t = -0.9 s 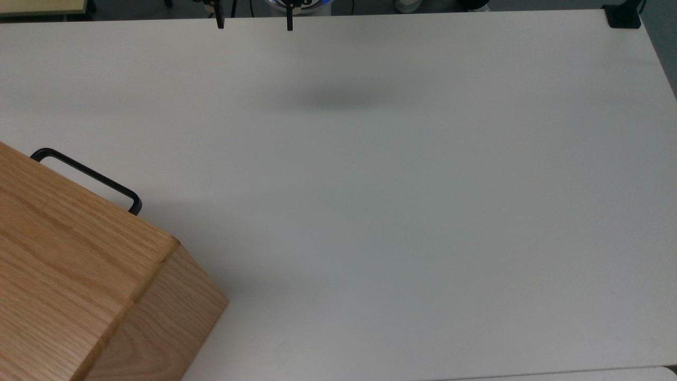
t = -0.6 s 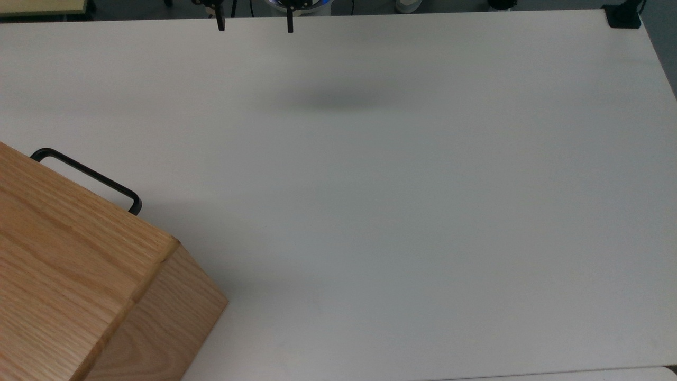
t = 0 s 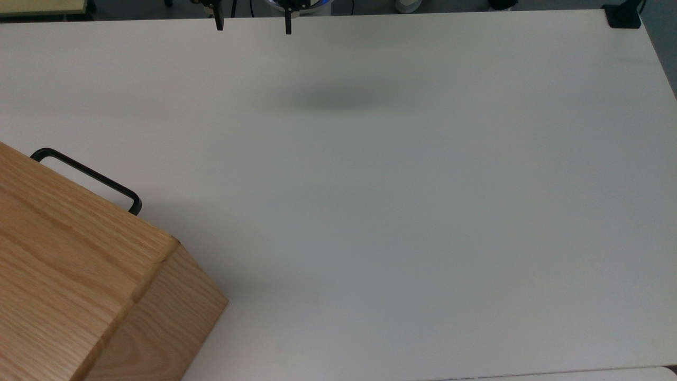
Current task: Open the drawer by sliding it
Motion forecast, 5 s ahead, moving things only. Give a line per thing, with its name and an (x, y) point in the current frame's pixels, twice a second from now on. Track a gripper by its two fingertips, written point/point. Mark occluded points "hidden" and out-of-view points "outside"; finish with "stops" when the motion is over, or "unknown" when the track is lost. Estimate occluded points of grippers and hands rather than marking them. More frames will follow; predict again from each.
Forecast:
gripper: (223, 26)/(285, 31) (216, 35)/(277, 40) (192, 44)/(240, 70) (171, 72)/(184, 107) (106, 115)/(98, 126) (97, 152)/(87, 163) (101, 162)/(91, 174) (100, 168)/(91, 179) (96, 169)/(91, 176) (89, 174)/(80, 186) (86, 177)/(79, 185)

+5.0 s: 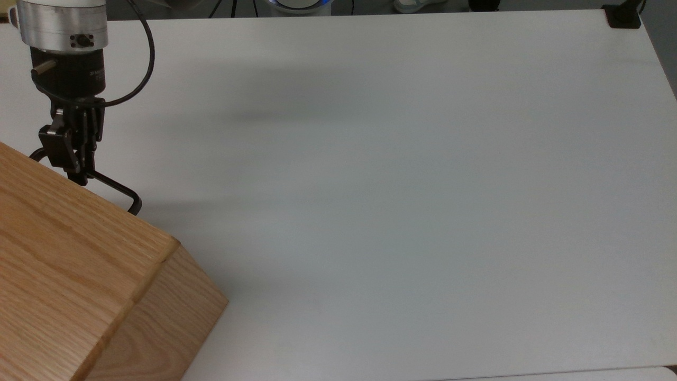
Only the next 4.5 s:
wooden drawer with black handle: (44, 259) (49, 253) (78, 214) (106, 178) (121, 159) (131, 147) (152, 134) (155, 131) stops
wooden cabinet: (76, 296) (76, 296) (76, 296) (76, 296) (77, 296) (85, 289) (96, 279) stops
gripper: (86, 177)/(79, 185) (87, 174)/(81, 182) (124, 133)/(120, 141) (147, 102)/(145, 111) (157, 86)/(156, 96) (167, 73)/(167, 83) (201, 48)/(209, 69) (207, 31)/(238, 62) (206, 15)/(255, 30) (186, 1)/(245, 4)

